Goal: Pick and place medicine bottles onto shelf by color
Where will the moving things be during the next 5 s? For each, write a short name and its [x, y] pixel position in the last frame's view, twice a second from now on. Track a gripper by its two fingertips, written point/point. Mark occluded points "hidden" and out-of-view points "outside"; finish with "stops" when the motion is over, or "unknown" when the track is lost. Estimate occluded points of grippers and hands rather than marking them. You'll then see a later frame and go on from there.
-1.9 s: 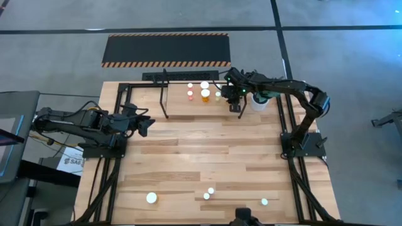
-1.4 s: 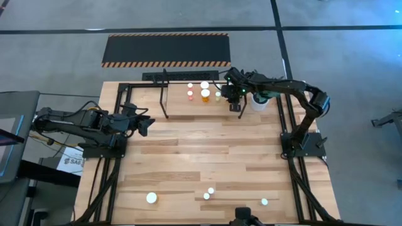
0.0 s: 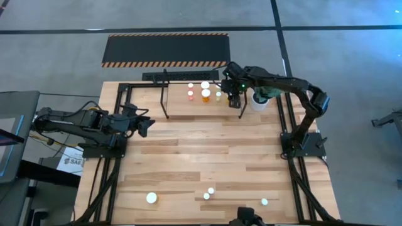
robot's left gripper: [150, 117]/[155, 120] [150, 118]/[154, 121] [152, 121]/[156, 125] [163, 131]/[164, 136] [166, 185]/[168, 190] [167, 199]/[170, 205] [179, 197]/[181, 205] [178, 199]/[181, 206] [178, 198]/[181, 205] stops
robot's right gripper: [228, 99]/[229, 91] [225, 100]/[226, 92] [219, 106]/[221, 97] [238, 139]/[239, 129] [261, 168]/[262, 157] [265, 182]/[266, 172] [229, 189]/[227, 179] [214, 197]/[210, 189] [211, 197]/[207, 190] [214, 194]/[211, 188] [215, 188]/[212, 182]

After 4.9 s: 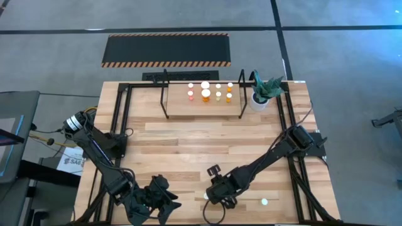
robot's left gripper: [179, 197]/[181, 204] [179, 188]/[183, 194] [165, 159]/[170, 164] [152, 131]/[157, 137] [152, 124]/[157, 130] [153, 122]/[158, 127] [153, 121]/[158, 126] stops
robot's right gripper: [215, 191]/[213, 185] [206, 162]/[204, 156] [197, 121]/[198, 116] [190, 109]/[193, 105] [190, 107]/[193, 103] [188, 105]/[191, 101] [189, 107]/[192, 102] [189, 107]/[191, 102] [188, 106]/[190, 101] [184, 102]/[185, 97] [189, 104]/[191, 99]

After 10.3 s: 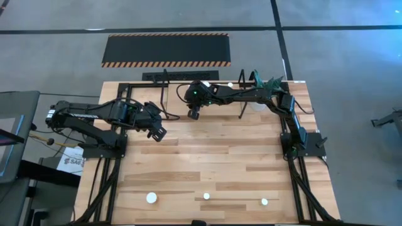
robot's left gripper: [155, 119]/[160, 124] [155, 119]/[160, 124] [155, 119]/[160, 124] [155, 119]/[160, 124] [155, 119]/[160, 124] [155, 120]/[160, 125] [156, 121]/[161, 126] [166, 135]/[171, 140] [158, 183]/[164, 187] [147, 198]/[156, 200] [148, 195]/[158, 198]
robot's right gripper: [186, 105]/[188, 101] [187, 105]/[188, 101] [187, 106]/[188, 101] [186, 106]/[187, 102] [185, 108]/[188, 101] [187, 106]/[189, 98] [205, 116]/[206, 107] [232, 123]/[233, 114] [247, 152]/[249, 145] [248, 164]/[249, 156] [246, 170]/[247, 162]

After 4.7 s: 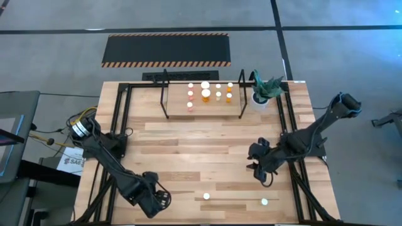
robot's left gripper: [150, 196]/[160, 199] [150, 195]/[161, 198] [153, 191]/[163, 194] [156, 188]/[166, 191] [156, 190]/[166, 192] [158, 192]/[168, 195] [163, 190]/[171, 192] [185, 166]/[192, 170] [198, 128]/[203, 134] [202, 110]/[205, 116] [208, 113]/[210, 119]
robot's right gripper: [247, 167]/[248, 159] [245, 171]/[247, 163] [245, 171]/[246, 163] [245, 171]/[246, 163] [245, 171]/[246, 163] [245, 171]/[246, 163] [244, 169]/[245, 160] [241, 163]/[242, 155] [237, 152]/[240, 145] [234, 136]/[239, 131] [237, 130]/[242, 125]

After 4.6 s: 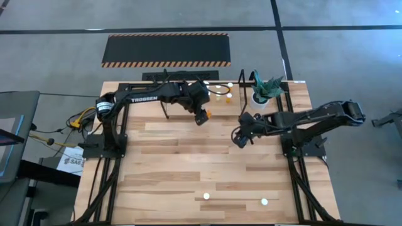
robot's left gripper: [202, 110]/[205, 116] [208, 113]/[210, 119] [202, 104]/[205, 111] [202, 105]/[205, 111] [202, 104]/[206, 110] [202, 104]/[206, 110] [201, 103]/[205, 109] stops

